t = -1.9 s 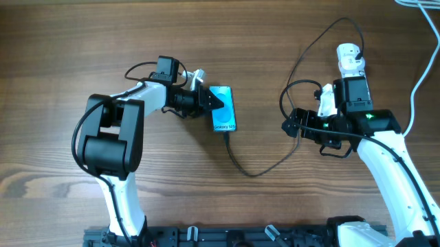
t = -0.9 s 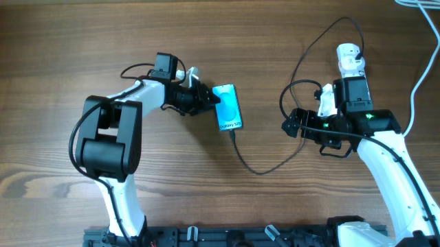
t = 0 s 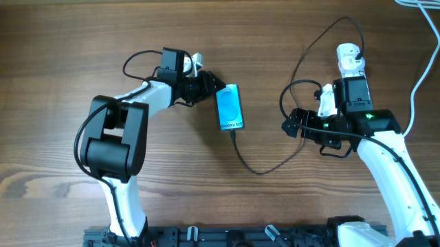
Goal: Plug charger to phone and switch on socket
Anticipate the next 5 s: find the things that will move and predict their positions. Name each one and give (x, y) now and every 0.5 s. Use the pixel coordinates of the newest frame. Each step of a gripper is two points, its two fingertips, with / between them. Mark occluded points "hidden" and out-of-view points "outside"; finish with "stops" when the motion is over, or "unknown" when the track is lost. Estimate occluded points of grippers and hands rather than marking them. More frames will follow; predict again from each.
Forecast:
robot's left gripper: (216, 91)/(225, 86) (159, 90)/(179, 81) (111, 157)/(141, 150) (96, 207)/(135, 202) (63, 205)/(105, 189) (63, 210)/(105, 193) (63, 210)/(105, 193) (63, 210)/(105, 193) (63, 210)/(105, 193) (62, 221)/(104, 207) (61, 225)/(103, 211)
robot's right gripper: (284, 126)/(313, 134) (289, 119)/(319, 127) (294, 98)/(320, 116) (372, 65)/(391, 86) (377, 71)/(377, 71) (366, 69)/(366, 69) (361, 71)/(361, 71) (366, 65)/(367, 66) (361, 73)/(361, 73) (400, 74)/(401, 74) (401, 171)/(401, 171)

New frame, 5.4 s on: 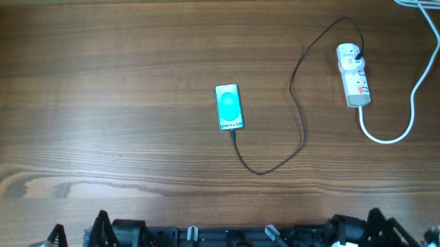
robot's left gripper: (61, 225)/(103, 211) (61, 225)/(103, 211) (61, 225)/(103, 211) (61, 225)/(103, 211) (61, 225)/(103, 211) (83, 169)/(120, 156) (116, 138)/(147, 131) (119, 133)/(154, 130) stops
robot's right gripper: (374, 207)/(389, 216) (370, 204)/(402, 217) (334, 121)/(366, 116) (323, 124)/(356, 126) (321, 125)/(355, 126) stops

